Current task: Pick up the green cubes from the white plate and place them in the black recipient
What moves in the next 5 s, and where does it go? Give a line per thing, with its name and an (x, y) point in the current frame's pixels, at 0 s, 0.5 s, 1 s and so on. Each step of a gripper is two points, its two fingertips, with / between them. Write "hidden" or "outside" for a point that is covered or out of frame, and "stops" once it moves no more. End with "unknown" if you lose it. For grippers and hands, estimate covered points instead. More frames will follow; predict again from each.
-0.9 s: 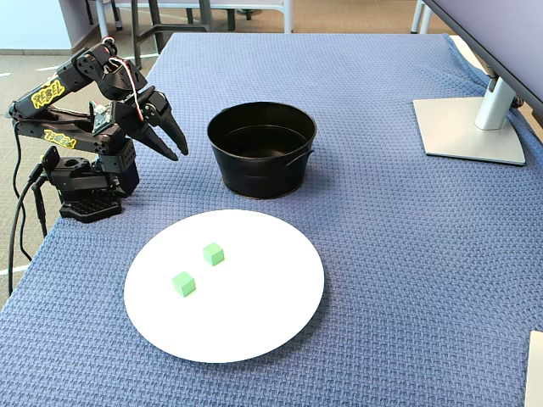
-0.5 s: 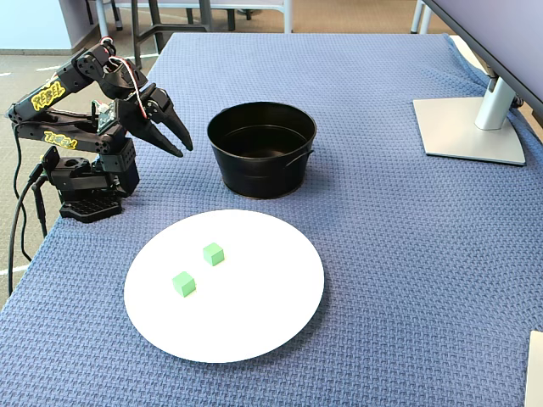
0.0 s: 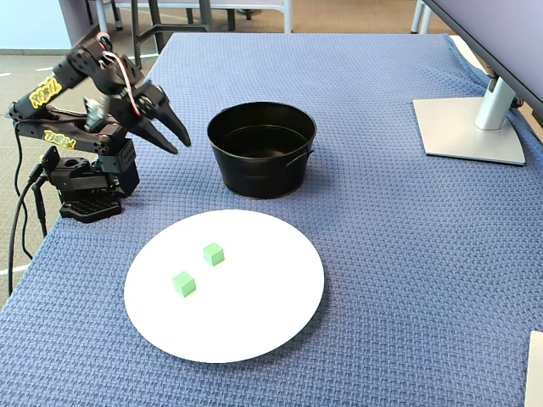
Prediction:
small green cube: (213, 254) (213, 254) (213, 254) (213, 254) (213, 254) (213, 254) (210, 252) (197, 216) (217, 135) (250, 132) hidden
gripper: (181, 155)/(184, 153) (187, 168)/(195, 167) (191, 210)/(208, 217) (190, 237)/(205, 247) (198, 251)/(213, 261) (202, 249)/(214, 256) (206, 253)/(210, 255) (201, 231)/(204, 232) (211, 128)/(214, 127) (254, 140)/(256, 139) (247, 121)/(274, 110)

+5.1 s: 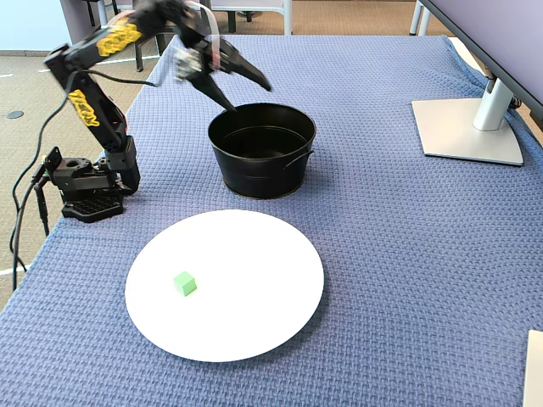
small green cube: (184, 283) (184, 283) (184, 283) (184, 283) (184, 283) (184, 283) (183, 283) (180, 279) (202, 151) (250, 125) (268, 160)
gripper: (240, 112)/(267, 99) (192, 171)/(192, 171) (171, 253)/(172, 255) (173, 278)/(191, 296) (179, 285)/(199, 300) (188, 282)/(206, 293) (184, 284)/(200, 294) (182, 278)/(185, 280) (205, 154)/(207, 153) (250, 126)/(253, 125) (242, 120)/(269, 105)

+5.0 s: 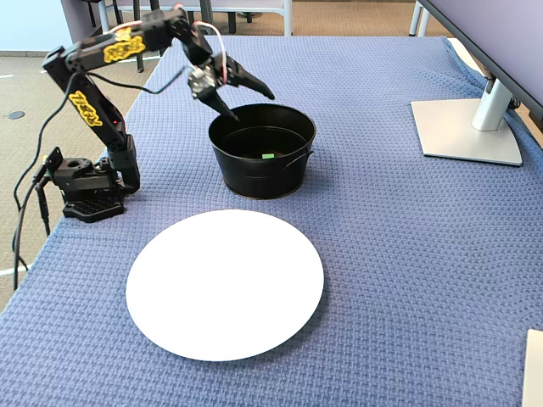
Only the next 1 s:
gripper: (242, 120)/(269, 105) (180, 120)/(181, 120) (174, 139)/(174, 139)

